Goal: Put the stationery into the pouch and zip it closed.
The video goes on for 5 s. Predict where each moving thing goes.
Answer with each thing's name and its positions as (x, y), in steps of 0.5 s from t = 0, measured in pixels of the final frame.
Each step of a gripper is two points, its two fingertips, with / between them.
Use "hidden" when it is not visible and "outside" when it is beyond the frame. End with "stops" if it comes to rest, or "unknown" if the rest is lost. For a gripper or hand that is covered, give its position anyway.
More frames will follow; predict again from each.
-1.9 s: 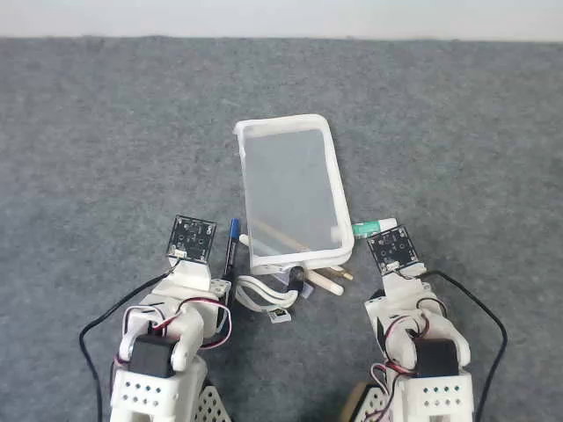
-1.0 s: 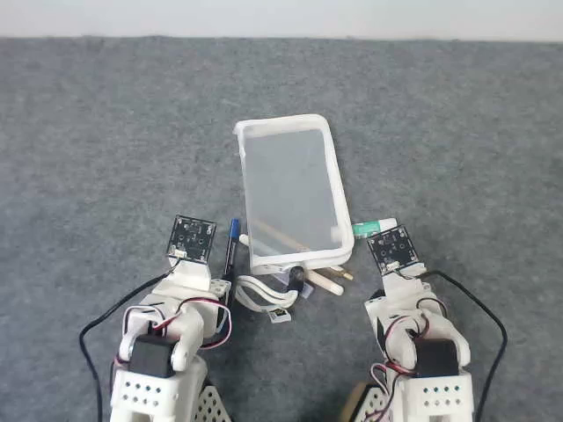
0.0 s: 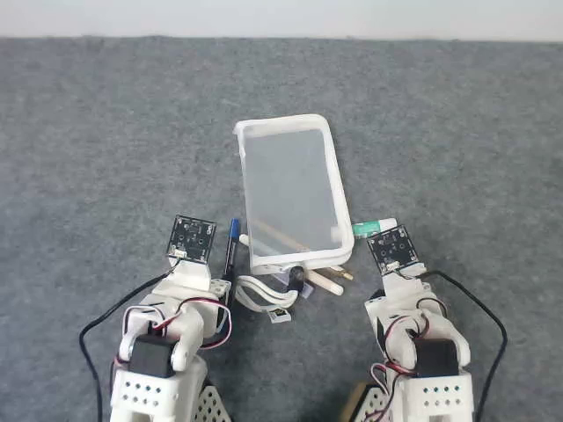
left gripper: (209, 266)/(234, 268) (209, 266)/(234, 268) (212, 266)/(236, 270) (213, 266)/(237, 270) (206, 264)/(230, 266) (197, 260)/(221, 261) (192, 258)/(216, 258) (192, 258)/(216, 258) (192, 258)/(216, 258) (192, 258)/(216, 258) (185, 252)/(210, 251)
right gripper: (380, 287)/(388, 283) (380, 287)/(388, 283) (380, 287)/(388, 283) (402, 270)/(410, 268) (369, 267)/(384, 260) (320, 268)/(345, 254) (290, 272)/(319, 254) (289, 280)/(315, 263) (287, 288)/(311, 272) (286, 282)/(302, 271) (280, 266)/(291, 259)

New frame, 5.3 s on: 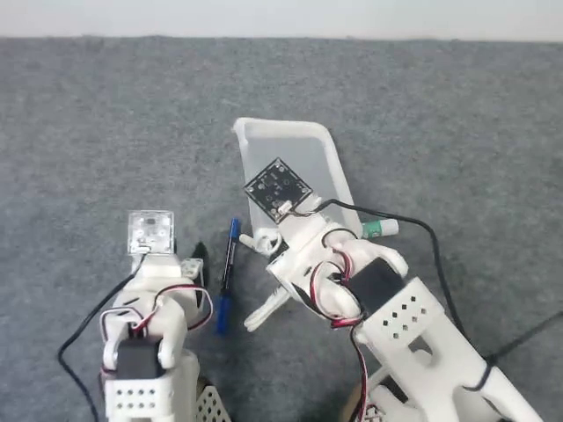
translucent white zipper pouch: (296, 186) (292, 186) (291, 177) (292, 170) (293, 169) (294, 169) (294, 167) (292, 168) (286, 168) (277, 168) (274, 167)
left gripper: (174, 243)/(201, 241) (157, 197)/(185, 193) (146, 179)/(176, 174) (169, 186)/(214, 188) (194, 195)/(248, 203) (209, 200)/(261, 210) (217, 199)/(267, 210) (217, 195)/(264, 206) (213, 195)/(249, 203) (209, 196)/(226, 199) (204, 196)/(211, 197)
right gripper: (274, 249)/(285, 242) (269, 236)/(280, 229) (268, 217)/(281, 208) (269, 207)/(283, 197) (271, 208)/(285, 198) (271, 209)/(286, 200) (272, 210)/(286, 200) (273, 216)/(287, 206) (277, 222)/(291, 212) (282, 226)/(295, 216) (291, 224)/(304, 215)

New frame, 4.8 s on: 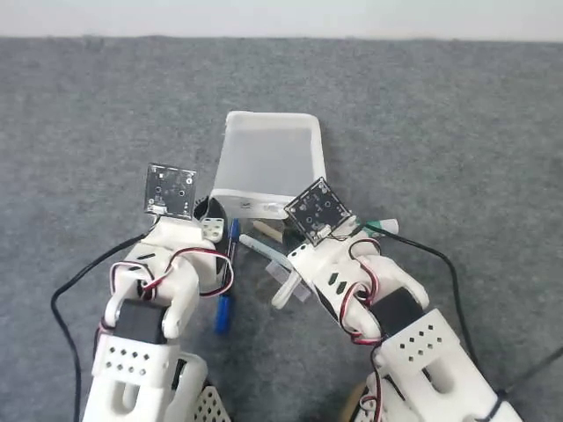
translucent white zipper pouch: (271, 167) (278, 167) (285, 167) (285, 166) (284, 164) (283, 164) (281, 167) (282, 174) (282, 180) (282, 181) (279, 183)
left gripper: (207, 196)/(213, 197) (201, 196)/(207, 197) (195, 197)/(202, 197) (198, 197)/(230, 199) (201, 198)/(251, 201) (200, 202)/(256, 211) (210, 207)/(273, 222) (210, 207)/(273, 222) (211, 207)/(274, 223) (208, 209)/(271, 224) (191, 206)/(247, 216)
right gripper: (284, 228)/(297, 218) (300, 219)/(314, 210) (316, 210)/(330, 201) (311, 208)/(325, 199) (304, 207)/(318, 199) (300, 206)/(314, 197) (293, 210)/(307, 199) (290, 217)/(304, 203) (289, 222)/(302, 207) stops

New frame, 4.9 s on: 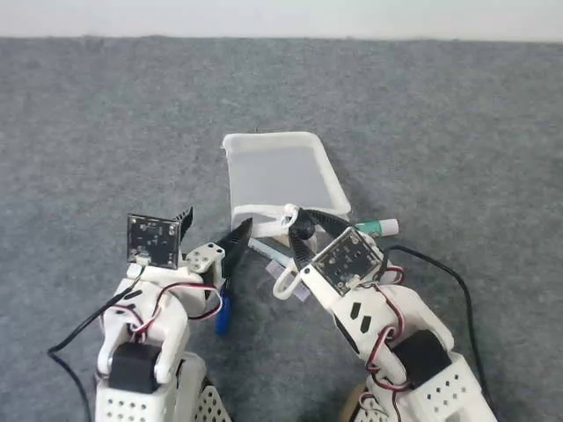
translucent white zipper pouch: (281, 183) (268, 185) (254, 188) (248, 192) (243, 196) (240, 200) stops
green and white glue stick: (364, 230) (364, 230) (364, 230) (364, 230) (364, 230) (364, 230) (364, 230) (364, 230) (369, 230) (373, 230) (380, 229)
left gripper: (193, 207)/(252, 217) (185, 205)/(223, 214) (178, 204)/(194, 210) (172, 204)/(183, 209) (166, 205)/(177, 209) stops
right gripper: (289, 226)/(304, 209) (291, 230)/(305, 214) (292, 234)/(306, 220) (300, 230)/(320, 211) (310, 223)/(338, 198) (323, 218)/(361, 191) (342, 219)/(384, 197) (363, 224)/(406, 207) (367, 222)/(406, 217) (370, 220)/(405, 227) (374, 218)/(399, 232)

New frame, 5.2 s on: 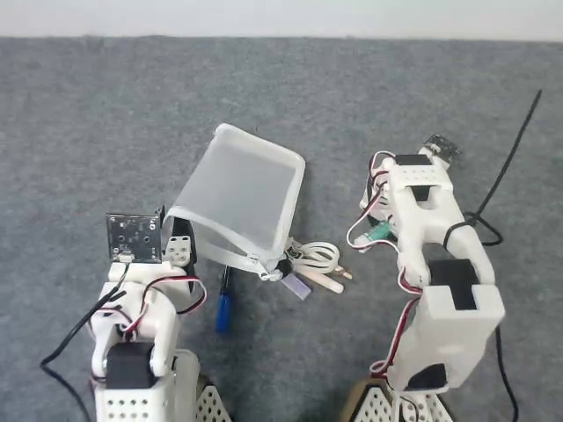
translucent white zipper pouch: (239, 201) (235, 200) (224, 201) (214, 197) (210, 190) (213, 181) (217, 172) stops
green and white glue stick: (384, 229) (380, 222) (371, 224) (366, 221) (364, 211) (359, 196) (354, 182) (310, 160) (245, 156) (235, 153) (223, 149)
left gripper: (164, 205)/(175, 209) (162, 203)/(173, 208) (162, 198)/(174, 203) (160, 178)/(172, 182) (156, 156)/(168, 158) (159, 159)/(171, 159) (162, 162)/(174, 161) (160, 167)/(172, 165) stops
right gripper: (376, 218)/(395, 233) (373, 212)/(391, 228) (366, 215)/(382, 230) (360, 212)/(377, 226) (357, 202)/(375, 214) (349, 186)/(370, 196) (341, 170)/(365, 178) (296, 152)/(326, 149) (228, 155)/(260, 142) (216, 152)/(251, 142) (206, 146)/(238, 137)

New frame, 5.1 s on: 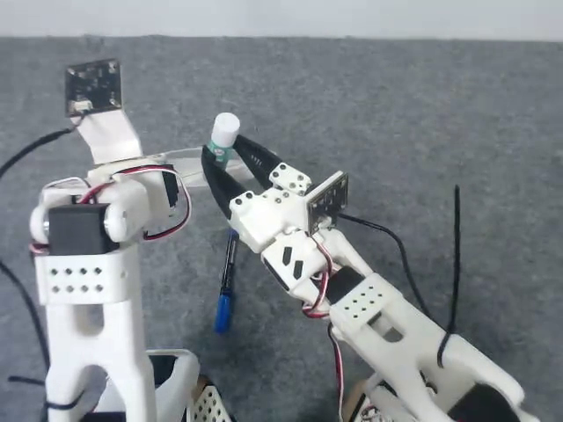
translucent white zipper pouch: (216, 169) (216, 170) (217, 173) (216, 173) (209, 169) (183, 162) (169, 159) stops
green and white glue stick: (221, 148) (216, 162) (206, 174) (195, 175) (193, 172) (179, 169) (164, 167) stops
left gripper: (160, 167)/(172, 165) (161, 167)/(172, 165) (162, 167)/(173, 165) (161, 166)/(173, 164) (154, 164)/(166, 162) (126, 163)/(136, 159) (104, 165)/(114, 161) stops
right gripper: (204, 145)/(235, 135) (202, 161)/(232, 140) (215, 173)/(247, 145) (250, 186)/(283, 162) (277, 205)/(312, 182) (283, 225)/(318, 204) (273, 258)/(304, 237) (275, 283)/(302, 261) (281, 288)/(300, 267) (283, 286)/(297, 271) (285, 285)/(294, 275)

